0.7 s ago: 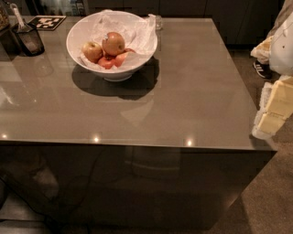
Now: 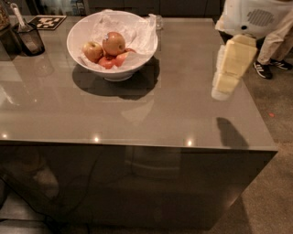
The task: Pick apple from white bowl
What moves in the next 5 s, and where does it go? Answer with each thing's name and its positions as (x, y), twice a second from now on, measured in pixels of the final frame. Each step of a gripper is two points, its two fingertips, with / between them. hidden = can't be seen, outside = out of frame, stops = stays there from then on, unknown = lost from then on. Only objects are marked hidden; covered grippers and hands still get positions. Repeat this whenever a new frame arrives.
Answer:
robot gripper: (219, 97)/(219, 82) (200, 87)/(200, 73) (180, 77)/(181, 64) (163, 65)/(164, 52) (145, 53)/(148, 41) (129, 43)/(133, 32) (116, 37)/(123, 27) (111, 36)/(121, 26) (104, 38)/(116, 27) (96, 41)/(109, 31) (95, 47)/(109, 35)

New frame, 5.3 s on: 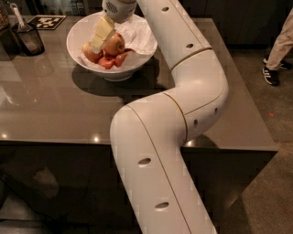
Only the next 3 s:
red-yellow apple with sticker: (114, 44) (114, 44) (114, 44) (113, 44) (113, 44) (111, 42) (106, 33)
robot gripper: (95, 51)/(110, 38) (94, 56)/(117, 40) (94, 59)/(123, 40) (100, 57)/(121, 42) (107, 55)/(119, 43) (104, 53)/(116, 41) (99, 43)/(111, 31)

